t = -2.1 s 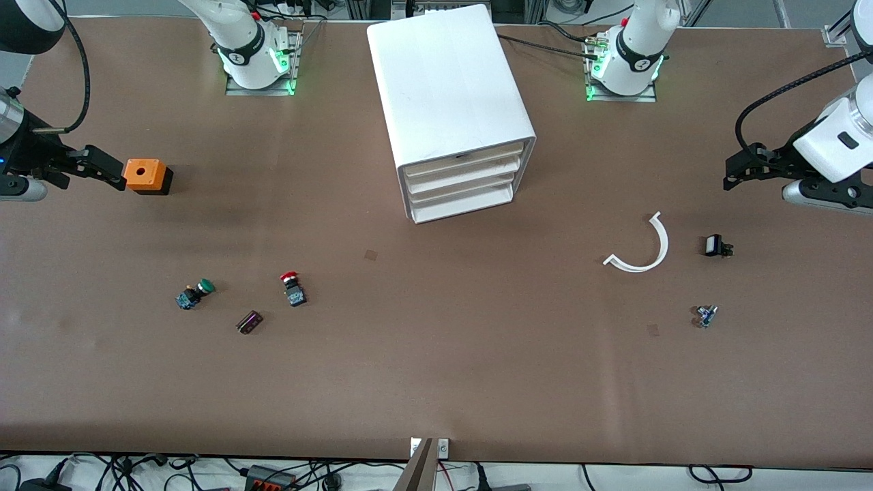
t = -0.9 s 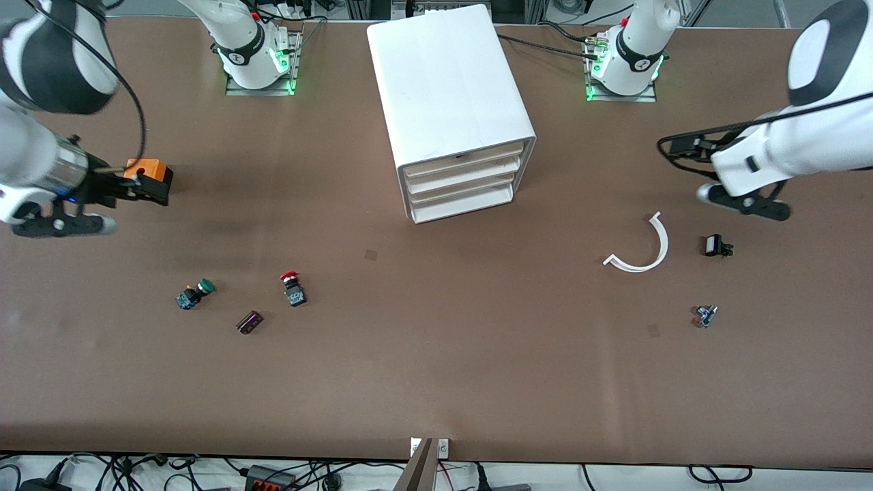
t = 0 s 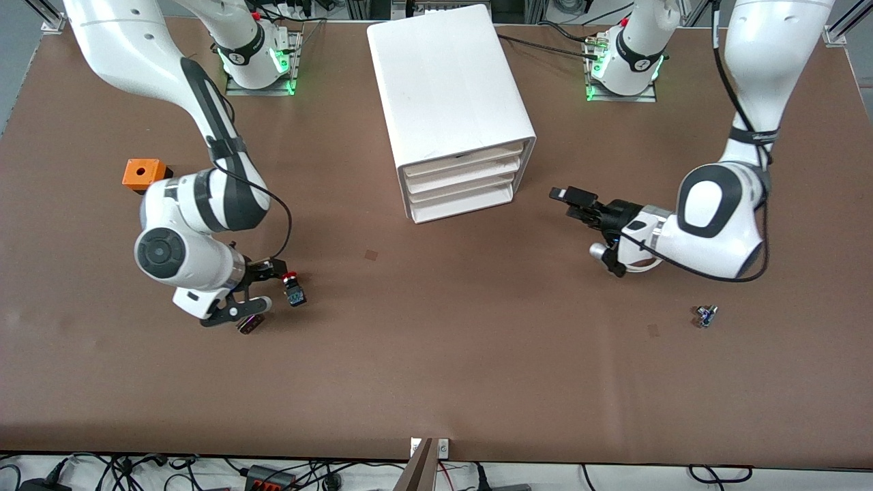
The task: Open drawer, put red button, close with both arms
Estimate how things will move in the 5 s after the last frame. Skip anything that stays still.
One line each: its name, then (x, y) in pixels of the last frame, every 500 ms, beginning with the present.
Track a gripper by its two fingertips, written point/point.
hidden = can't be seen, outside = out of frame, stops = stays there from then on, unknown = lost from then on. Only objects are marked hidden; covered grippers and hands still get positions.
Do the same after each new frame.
red push button: (293, 288) (293, 288) (293, 288) (297, 288) (302, 289) (307, 290) hidden hidden hidden hidden (468, 211)
white cabinet drawer: (458, 132) (458, 132) (458, 132) (461, 148) (466, 168) (470, 188) (471, 194) stops
robot's left gripper: (551, 193)/(566, 210) (507, 188)/(517, 206) (490, 172)/(496, 190) (483, 166)/(485, 172) (490, 182)/(490, 184) (502, 216)/(503, 219) (528, 232)/(538, 249) (582, 232)/(610, 248) (632, 224)/(670, 234) (640, 214)/(681, 223) (633, 210)/(673, 217)
robot's right gripper: (239, 286)/(277, 275) (261, 297)/(296, 283) (271, 304)/(304, 289) (280, 303)/(312, 288) (290, 300)/(305, 293) (290, 315)/(306, 307) (342, 298)/(359, 288) (417, 258)/(435, 251) (450, 232)/(468, 225) (461, 222)/(478, 216) (460, 224)/(477, 220)

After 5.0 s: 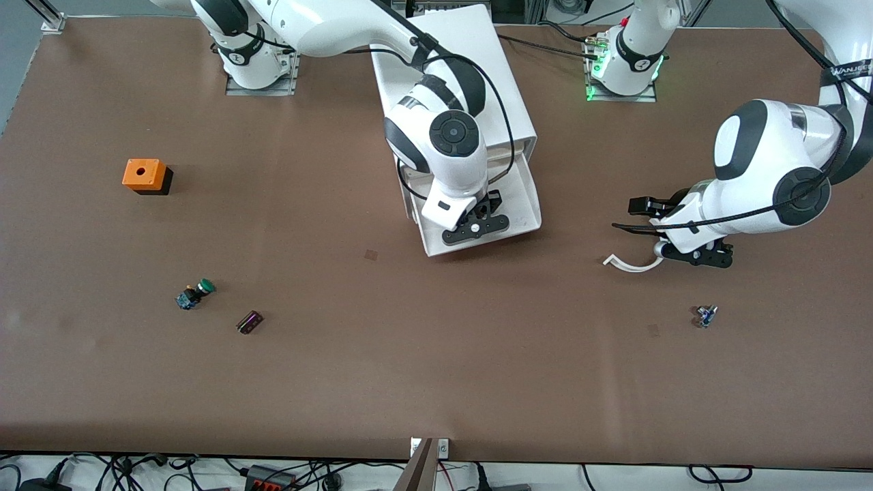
red push button: (468, 211) (468, 211) (468, 211) (468, 211) (468, 211) (464, 198) (457, 181) hidden hidden hidden hidden
white cabinet drawer: (472, 199) (472, 199) (472, 199) (472, 199) (472, 198) (469, 185) (464, 159) (460, 137) stops
robot's left gripper: (633, 210)/(673, 217) (629, 211)/(670, 216) (587, 229)/(629, 235) (526, 263)/(567, 261) (483, 265)/(520, 257) (474, 236)/(510, 226) (461, 210)/(497, 200) (456, 192)/(492, 182) (458, 191)/(495, 180) (542, 238)/(585, 228) (662, 222)/(716, 222)
robot's right gripper: (460, 224)/(477, 220) (452, 227)/(485, 219) (378, 270)/(424, 269) (253, 297)/(300, 296) (163, 277)/(212, 277) (79, 253)/(130, 256) (52, 214)/(104, 217) (72, 193)/(122, 195) (78, 185)/(128, 186) stops

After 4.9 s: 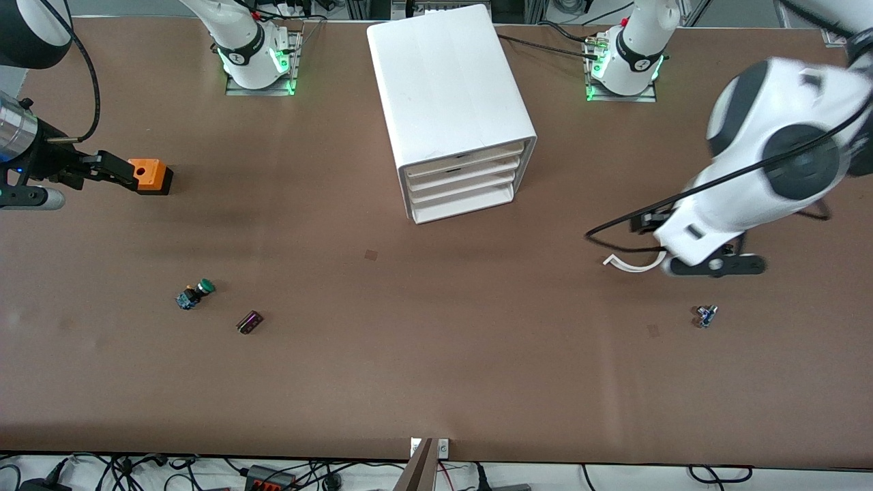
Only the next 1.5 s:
robot's left gripper: (642, 229)/(694, 227) (725, 190)/(782, 197) (734, 183)/(791, 189) (731, 181)/(787, 186)

